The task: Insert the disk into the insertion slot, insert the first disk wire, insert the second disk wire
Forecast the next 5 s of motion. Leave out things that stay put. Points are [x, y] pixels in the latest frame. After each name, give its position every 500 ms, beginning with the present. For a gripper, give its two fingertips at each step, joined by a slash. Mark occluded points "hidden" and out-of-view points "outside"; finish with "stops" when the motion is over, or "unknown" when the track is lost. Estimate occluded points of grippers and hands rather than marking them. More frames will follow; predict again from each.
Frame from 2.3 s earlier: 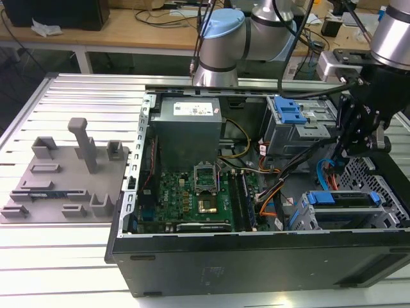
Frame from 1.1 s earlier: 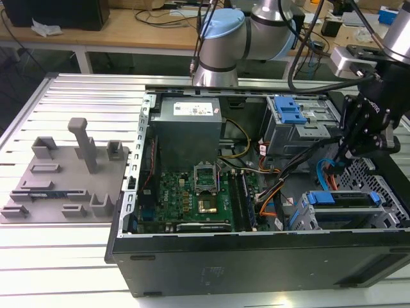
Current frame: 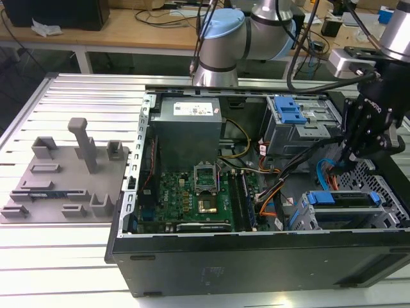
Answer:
gripper: [346, 165]/[348, 168] [348, 168]/[350, 170] [350, 168]/[352, 170] [353, 169]/[355, 172] [356, 174]/[358, 177] stops

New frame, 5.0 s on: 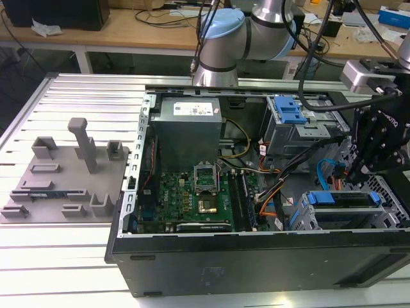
gripper: [357, 176]/[359, 179] [358, 176]/[360, 180] [360, 179]/[362, 183] [360, 180]/[362, 183] [361, 181]/[363, 185] [361, 182]/[364, 186] stops

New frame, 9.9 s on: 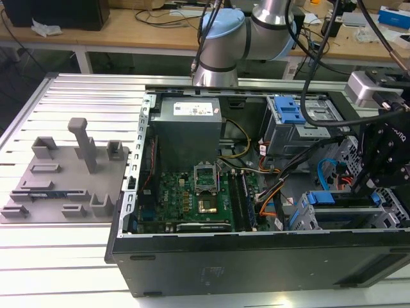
gripper: [362, 188]/[364, 192] [362, 189]/[364, 193] [362, 190]/[364, 193] [362, 193]/[364, 196] [360, 188]/[367, 201] [364, 174]/[377, 197] [368, 168]/[383, 191] [368, 168]/[383, 191] [368, 168]/[383, 191] [369, 168]/[383, 191] [366, 164]/[381, 186]

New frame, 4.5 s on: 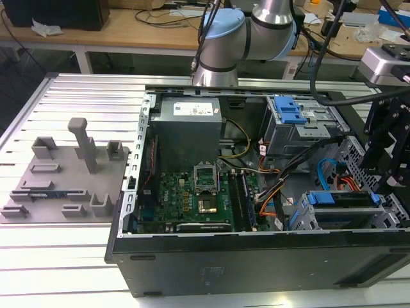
gripper: [369, 168]/[383, 191] [366, 164]/[381, 186] [362, 159]/[377, 178] [348, 157]/[361, 175] [345, 161]/[355, 173] [346, 162]/[352, 171] [347, 164]/[351, 169] [346, 166]/[350, 171] [344, 167]/[348, 173] stops

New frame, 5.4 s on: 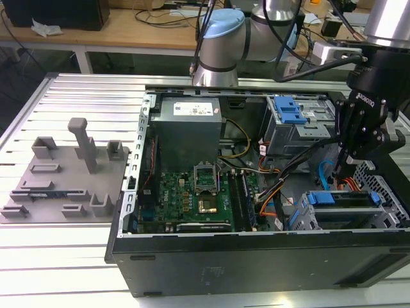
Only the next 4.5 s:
gripper: [344, 172]/[346, 175] [347, 176]/[348, 179] [346, 175]/[348, 178] [347, 177]/[349, 180] [348, 178]/[349, 181] [350, 181]/[351, 185] [351, 182]/[352, 185] [352, 184]/[354, 188] stops

